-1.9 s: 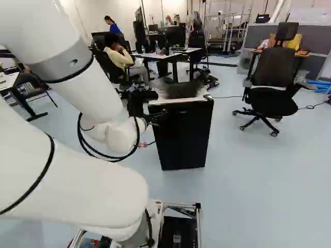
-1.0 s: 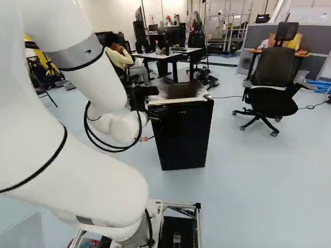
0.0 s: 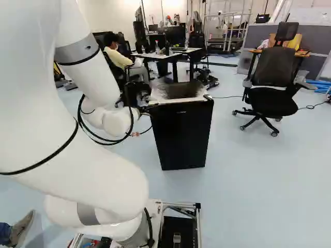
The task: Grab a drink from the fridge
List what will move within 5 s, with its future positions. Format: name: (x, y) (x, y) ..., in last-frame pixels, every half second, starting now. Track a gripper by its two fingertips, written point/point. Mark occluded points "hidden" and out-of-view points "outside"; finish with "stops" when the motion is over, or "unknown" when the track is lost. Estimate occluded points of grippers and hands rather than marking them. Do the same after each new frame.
black gripper with orange fingertips: (158, 105)/(140, 97) (157, 107)/(137, 100) (155, 110)/(135, 103) (154, 116)/(133, 109) (152, 118)/(133, 109) (151, 120)/(133, 111) (150, 122)/(135, 113) (149, 123)/(136, 114) (148, 123)/(138, 112) (149, 122)/(139, 110) (150, 121)/(141, 109)

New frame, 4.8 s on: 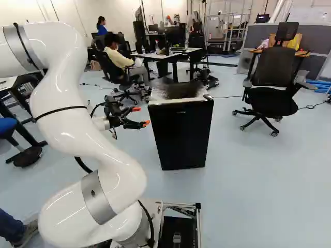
black gripper with orange fingertips: (149, 121)/(141, 109) (150, 121)/(141, 109) (150, 121)/(142, 109) (152, 120)/(143, 108) (154, 119)/(146, 107) (156, 119)/(148, 106) (158, 120)/(150, 106) (158, 123)/(150, 111) (158, 125)/(149, 114) (157, 123)/(148, 112) (156, 121)/(147, 110)

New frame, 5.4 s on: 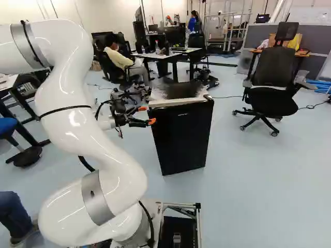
black mini fridge door: (182, 137) (182, 136) (182, 139) (184, 143) (189, 148) (195, 151) (199, 153) (208, 155) (217, 156) (224, 155) (229, 154)
black gripper with orange fingertips: (156, 120)/(147, 108) (161, 120)/(154, 107) (166, 127)/(159, 111) (171, 137)/(165, 119) (175, 150)/(172, 129) (182, 157)/(185, 136) (190, 159)/(198, 137) (199, 158)/(211, 137) (208, 157)/(224, 136) (217, 157)/(236, 137) (223, 160)/(244, 139)

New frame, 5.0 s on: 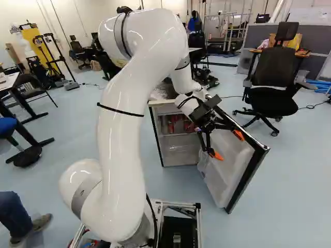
black gripper with orange fingertips: (223, 160)/(244, 139) (225, 159)/(239, 137) (228, 158)/(234, 134) (232, 146)/(230, 125) (234, 134)/(224, 116) (233, 127)/(218, 112) (227, 121)/(208, 109) (218, 116)/(198, 107) (207, 117)/(186, 112) (197, 120)/(176, 116) (192, 125)/(172, 121)

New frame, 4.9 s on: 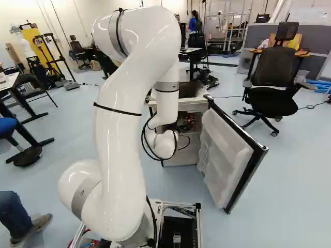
black gripper with orange fingertips: (193, 123)/(172, 120) (190, 129)/(171, 127) (190, 132)/(171, 130) (190, 133)/(172, 130) (191, 132)/(173, 130) (192, 130)/(174, 128) (192, 128)/(176, 126) (192, 128)/(176, 126) stops

